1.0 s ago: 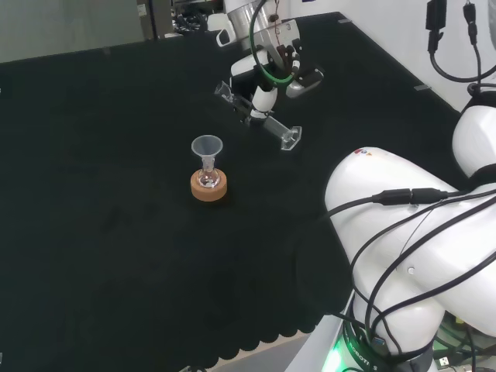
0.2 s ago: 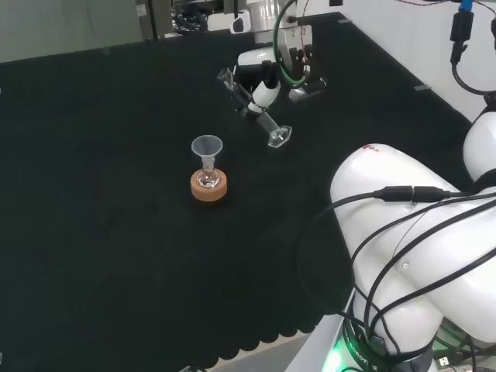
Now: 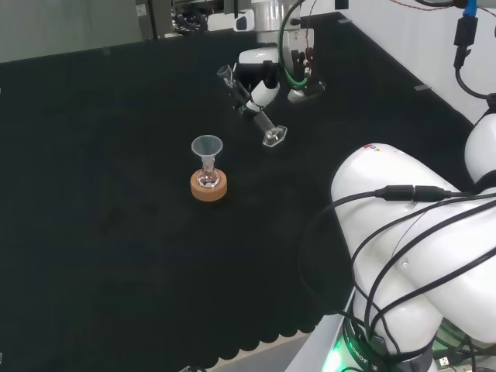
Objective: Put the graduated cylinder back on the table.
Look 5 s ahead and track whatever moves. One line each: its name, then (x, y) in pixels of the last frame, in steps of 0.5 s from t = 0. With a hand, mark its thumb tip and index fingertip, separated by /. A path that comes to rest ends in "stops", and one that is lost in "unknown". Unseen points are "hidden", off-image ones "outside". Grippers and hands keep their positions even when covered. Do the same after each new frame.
clear graduated cylinder: (250, 105) (251, 106) (251, 103) (255, 103) (257, 105) (253, 107) (253, 110) (254, 113) (254, 116) stops
robot hand: (243, 111)/(234, 93) (244, 110)/(235, 93) (244, 108)/(237, 91) (247, 107)/(241, 91) (250, 109)/(245, 94) (246, 112)/(241, 96) (245, 115)/(241, 101) (246, 118)/(242, 104) (247, 121)/(243, 107) stops

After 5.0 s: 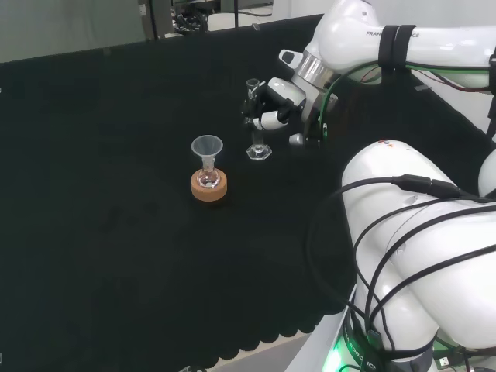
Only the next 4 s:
robot hand: (248, 122)/(244, 109) (249, 121)/(245, 107) (250, 123)/(246, 109) (250, 123)/(245, 109) (249, 121)/(242, 103) (250, 117)/(245, 94) (259, 110)/(255, 85) (272, 101)/(269, 76) (288, 74)/(290, 40)

